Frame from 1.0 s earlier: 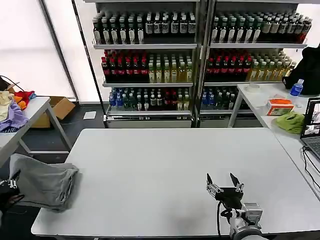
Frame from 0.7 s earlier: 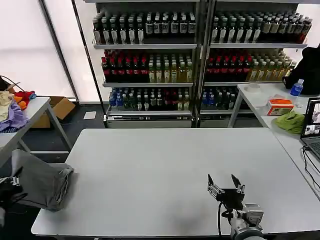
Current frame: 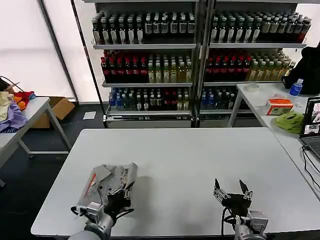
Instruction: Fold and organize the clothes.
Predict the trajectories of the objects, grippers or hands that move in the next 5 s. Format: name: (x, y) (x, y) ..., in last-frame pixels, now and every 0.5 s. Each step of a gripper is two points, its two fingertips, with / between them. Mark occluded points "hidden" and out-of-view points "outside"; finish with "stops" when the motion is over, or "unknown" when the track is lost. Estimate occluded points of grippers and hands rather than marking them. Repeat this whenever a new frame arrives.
folded gray collared shirt: (108, 187) (119, 189) (125, 191) (124, 191) (123, 191) (133, 189) (162, 184) (190, 180) (201, 178) stops
robot's left gripper: (125, 180)/(142, 183) (141, 176)/(158, 179) (112, 164)/(129, 165) (85, 163)/(105, 162) (79, 166)/(98, 165) (79, 167)/(98, 165) (76, 164)/(96, 162) (81, 167)/(100, 164) (85, 169)/(104, 167) (87, 169)/(106, 167) (82, 160)/(101, 158)
robot's right gripper: (216, 177)/(237, 178) (206, 179)/(225, 179) (176, 177)/(194, 176) (148, 180)/(165, 178) (149, 186)/(149, 186) (152, 189)/(152, 189) (171, 180)/(171, 180) (209, 167)/(226, 166) (225, 161)/(244, 159) (221, 167)/(239, 166) (262, 151)/(285, 149)

